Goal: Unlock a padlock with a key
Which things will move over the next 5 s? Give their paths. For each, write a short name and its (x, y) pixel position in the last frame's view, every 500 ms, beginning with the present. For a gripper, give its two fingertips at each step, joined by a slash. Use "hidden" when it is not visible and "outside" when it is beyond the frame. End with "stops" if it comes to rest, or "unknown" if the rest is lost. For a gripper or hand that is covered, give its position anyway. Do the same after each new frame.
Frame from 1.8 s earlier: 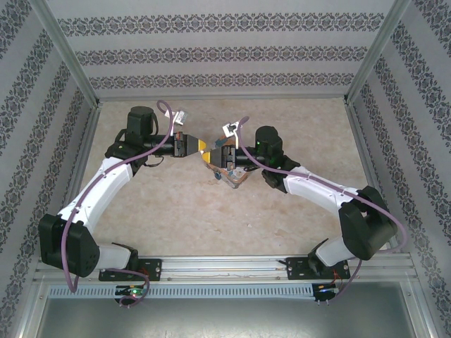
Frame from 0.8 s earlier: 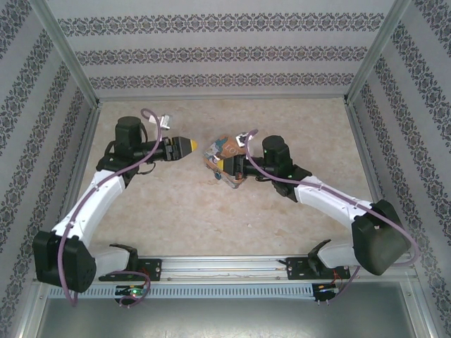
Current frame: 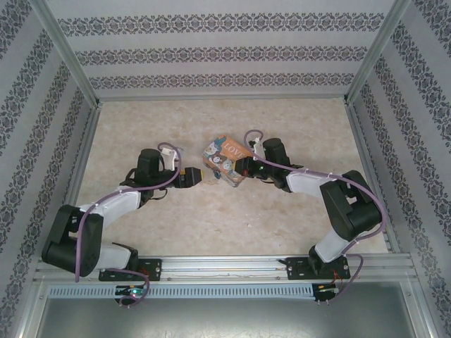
robot's left gripper: (191, 173)/(204, 173) (202, 176)/(214, 177) (210, 170)/(218, 172) (215, 170)/(222, 171) (218, 171)/(223, 173) (220, 173)/(225, 174) (222, 171)/(227, 170) (223, 171)/(226, 170) (224, 171)/(226, 170) (226, 176)/(228, 174) (226, 178)/(229, 176)
robot's right gripper: (233, 165)/(233, 165) (233, 164)/(233, 164) (233, 164)/(233, 164) (233, 163)/(233, 163) (233, 163)/(233, 163) (233, 163)/(233, 163) (234, 162)/(234, 162) (234, 162)/(234, 162) (238, 165)/(238, 165) (233, 189)/(233, 189) (234, 187)/(234, 187)

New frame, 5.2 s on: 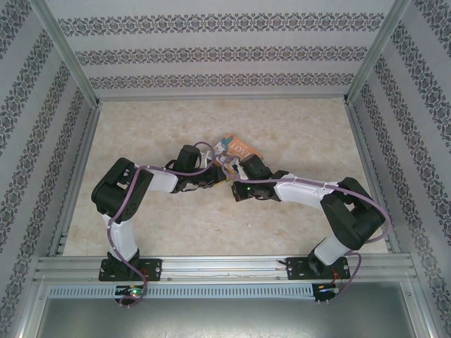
orange LOVE tin box: (236, 157) (237, 157) (237, 156) (237, 155) (237, 154) (237, 154) (237, 153) (236, 151) (233, 149) stops
robot's left gripper: (226, 178)/(229, 177) (227, 178)/(230, 177) (227, 179)/(230, 177) (227, 178)/(230, 177) (227, 178)/(230, 176) (228, 177)/(231, 175) (227, 176)/(230, 175) (227, 175)/(230, 173) (224, 173)/(227, 171) (214, 175)/(223, 168) (202, 171)/(207, 163)
robot's right gripper: (234, 190)/(234, 190) (234, 188)/(234, 188) (233, 186)/(233, 186) (234, 184)/(234, 184) (233, 183)/(233, 183) (234, 181)/(234, 181) (233, 180)/(233, 180) (230, 179)/(230, 179) (225, 176)/(225, 176) stops

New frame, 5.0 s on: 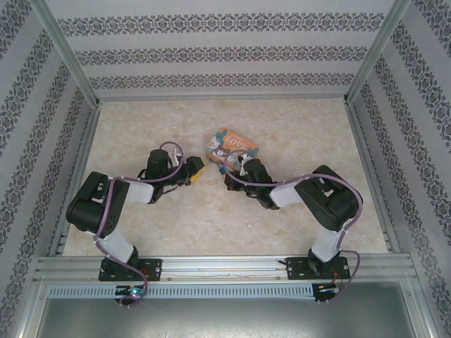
robot's left gripper: (201, 171)/(207, 163) (210, 173)/(213, 166) (217, 170)/(220, 164) (219, 169)/(222, 163) (221, 171)/(224, 165) (224, 167)/(226, 164) (224, 167)/(225, 166) (222, 168)/(223, 167) (222, 169)/(222, 167) stops
robot's right gripper: (225, 175)/(225, 175) (224, 174)/(224, 174) (224, 174)/(224, 174) (224, 173)/(224, 173) (224, 173)/(224, 173) (224, 172)/(224, 172) (228, 169)/(232, 171) (235, 167)/(243, 163) (237, 178)/(244, 168) (230, 182)/(233, 173) (227, 179)/(229, 172)

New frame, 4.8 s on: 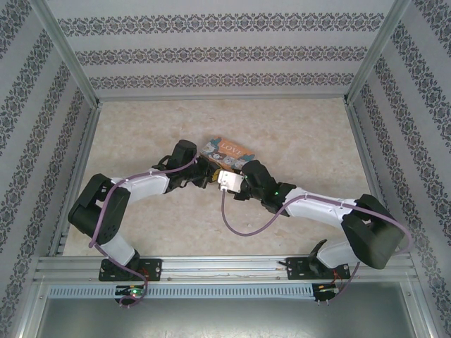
robot's left gripper: (222, 172)/(222, 170) (222, 172)/(223, 171) (222, 172)/(222, 170) (221, 171)/(221, 170) (223, 172)/(223, 171) (223, 172)/(223, 171) (223, 172)/(223, 170) (223, 172)/(224, 170) (223, 173)/(223, 172) (221, 177)/(221, 175) (216, 179)/(220, 171)
robot's right gripper: (228, 181)/(230, 174) (226, 176)/(227, 172) (224, 175)/(225, 172) (223, 174)/(224, 171) (229, 178)/(230, 173) (226, 177)/(227, 172) (225, 175)/(225, 174) (225, 174)/(225, 174) (224, 176)/(224, 176) (223, 180)/(223, 180) (226, 184)/(226, 184)

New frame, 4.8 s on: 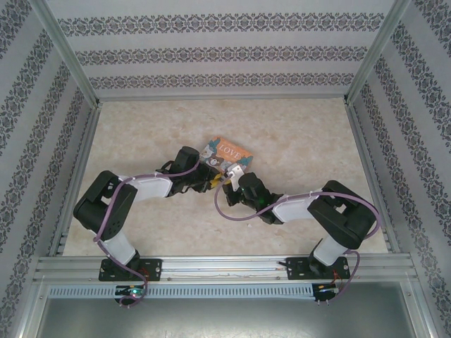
small blue padlock: (224, 177) (228, 177) (231, 177) (235, 177) (234, 178) (229, 181) stops
small silver key: (226, 181) (230, 181) (234, 181) (238, 181) (237, 182) (227, 185) (221, 186) stops
robot's left gripper: (219, 179)/(221, 175) (204, 172)/(211, 161) (177, 146)/(192, 139) (146, 141)/(166, 135) (134, 143)/(156, 136) (132, 146)/(156, 140) (154, 150)/(177, 146) (191, 150)/(206, 145) (207, 155)/(218, 151) (204, 166)/(213, 161) (200, 155)/(210, 151)
robot's right gripper: (224, 182)/(224, 182) (229, 183)/(229, 183) (235, 179)/(235, 179) (239, 180)/(239, 180) (238, 182)/(238, 182) (239, 183)/(242, 185) (240, 175)/(254, 180) (230, 175)/(246, 181) (231, 168)/(246, 175) (230, 160)/(245, 165) (237, 164)/(250, 167)

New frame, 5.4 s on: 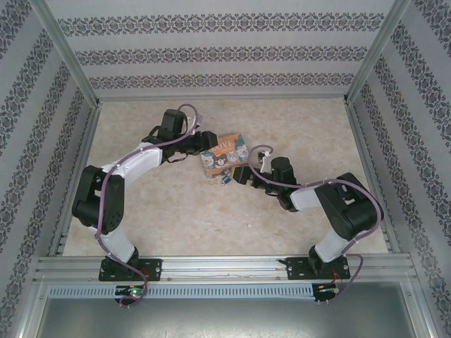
orange LOVE tin box: (224, 156) (225, 156) (225, 156) (225, 156) (225, 156) (226, 157) (226, 158) (225, 157) (225, 157) (219, 154) (216, 153)
small blue padlock: (226, 180) (226, 180) (226, 180) (227, 180) (228, 180) (229, 180) (231, 180) (236, 173) (241, 167) (245, 168) (246, 181)
small silver key: (222, 184) (222, 184) (223, 184) (224, 184) (226, 184) (227, 185) (229, 185) (234, 178) (238, 172) (242, 173) (244, 187)
robot's left gripper: (213, 145)/(220, 142) (219, 153)/(226, 150) (219, 153)/(226, 150) (219, 153)/(226, 150) (219, 153)/(225, 150) (219, 153)/(225, 150) (220, 157)/(226, 154) (222, 159)/(228, 157) (222, 159)/(228, 156) (212, 154)/(218, 150) (200, 146)/(208, 142)
robot's right gripper: (233, 170)/(246, 172) (225, 171)/(237, 172) (222, 170)/(231, 171) (222, 171)/(227, 172) (225, 171)/(227, 171) (227, 172)/(227, 172) (232, 172)/(232, 172) (239, 165)/(239, 165) (244, 159)/(244, 159) (248, 158)/(248, 158) (245, 170)/(245, 170)

